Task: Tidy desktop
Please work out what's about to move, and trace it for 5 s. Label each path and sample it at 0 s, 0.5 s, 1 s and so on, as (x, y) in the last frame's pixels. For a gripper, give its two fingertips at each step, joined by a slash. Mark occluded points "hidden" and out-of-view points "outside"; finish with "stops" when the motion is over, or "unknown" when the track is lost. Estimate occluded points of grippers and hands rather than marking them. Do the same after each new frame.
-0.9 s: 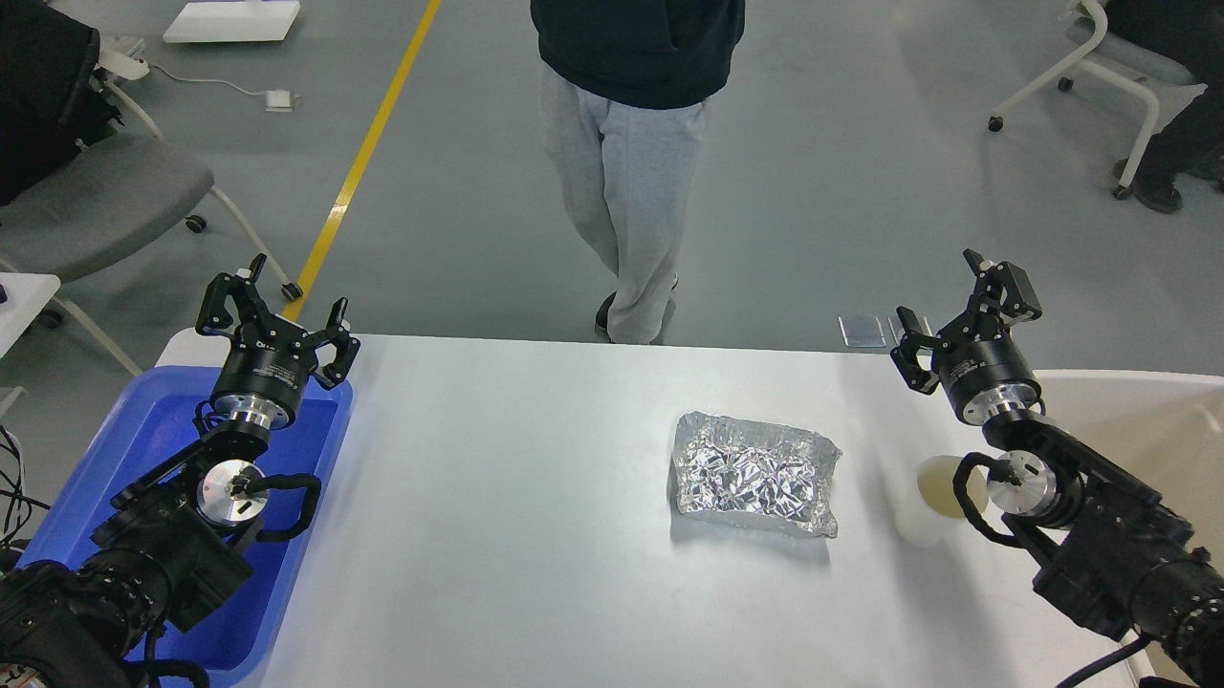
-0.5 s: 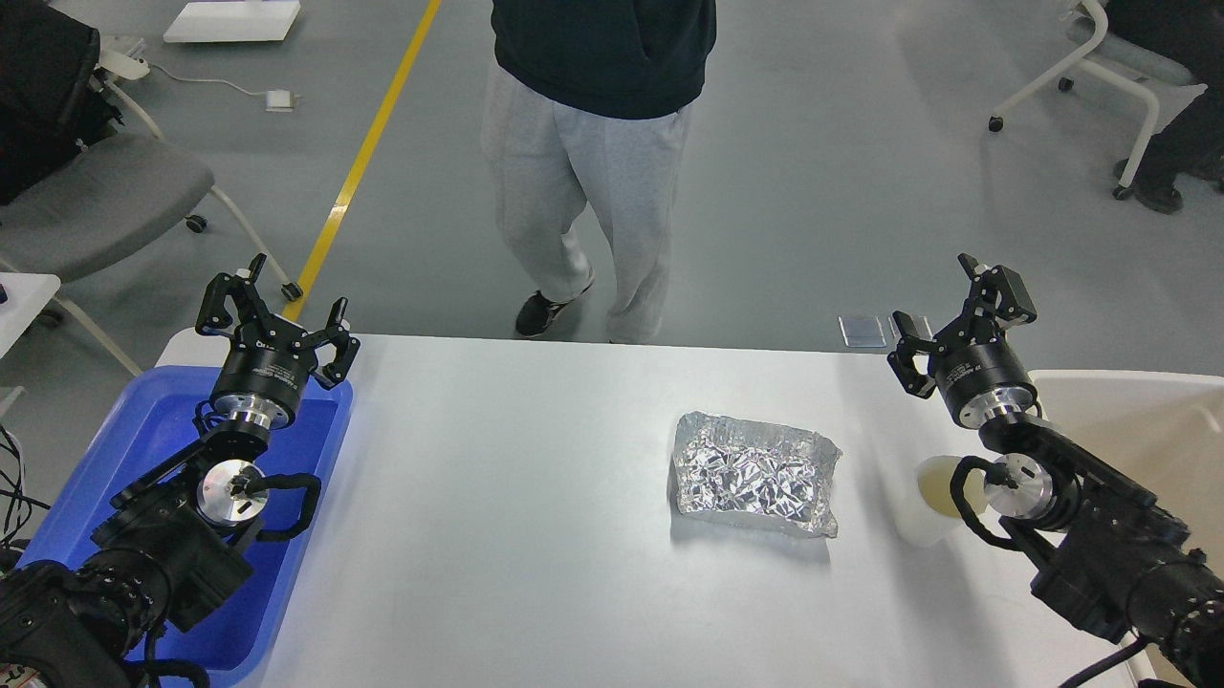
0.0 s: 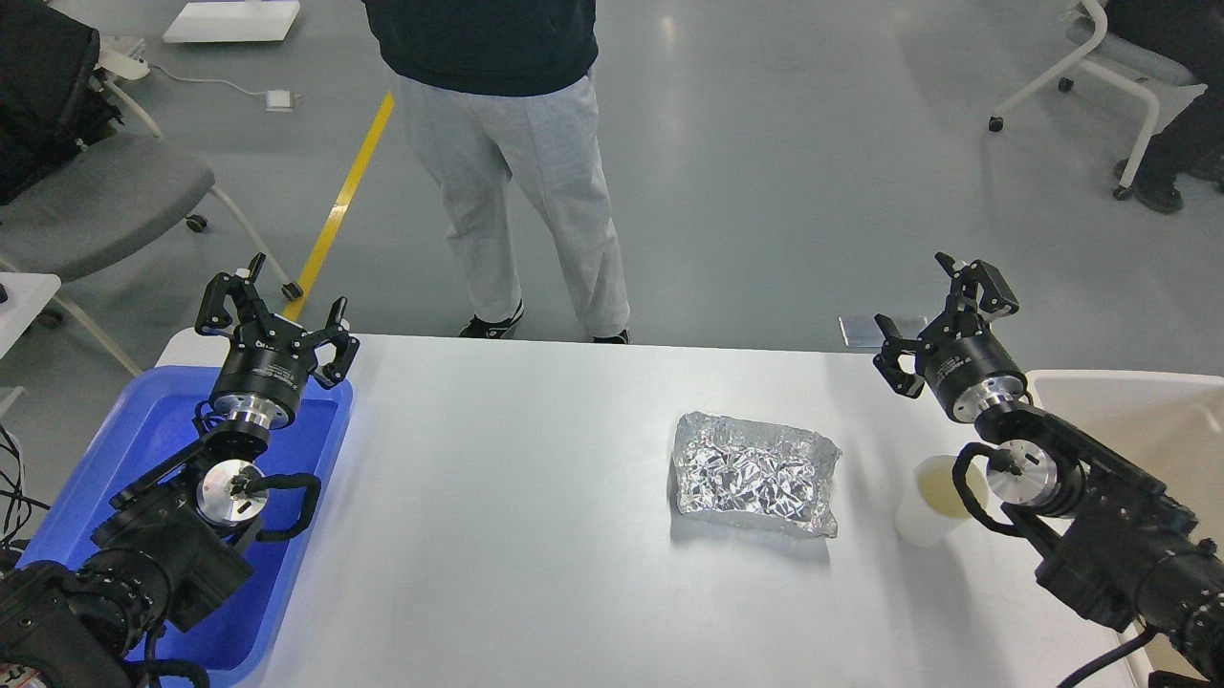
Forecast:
white paper cup: (941, 499) (941, 499) (941, 499) (941, 499) (941, 499) (941, 499) (939, 499) (924, 500) (939, 462) (982, 380) (1034, 343)
robot's right gripper: (948, 254)/(892, 308) (947, 257)/(894, 313) (925, 204)/(902, 274) (884, 310)/(925, 339) (933, 406)/(993, 406) (937, 454)/(998, 450) (950, 468)/(965, 467) (938, 462)/(938, 462) (951, 430)/(951, 430) (985, 344)/(985, 344) (1031, 281)/(1031, 281)

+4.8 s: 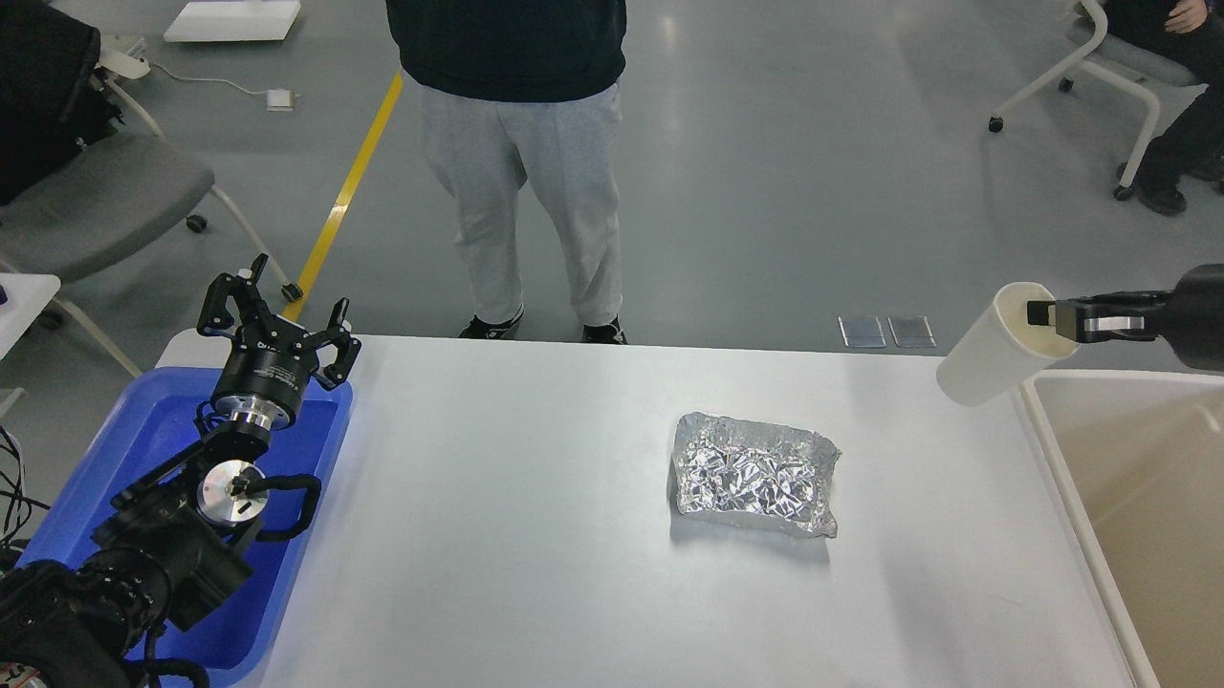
white paper cup: (1004, 344) (1075, 342) (1147, 344) (1197, 391) (1213, 434) (1217, 476) (1220, 505) hidden hidden hidden hidden
robot's right gripper: (1014, 295)/(1014, 295) (1053, 273)/(1053, 273) (1179, 303)/(1179, 303) outside outside outside outside outside outside outside outside/(1175, 301)

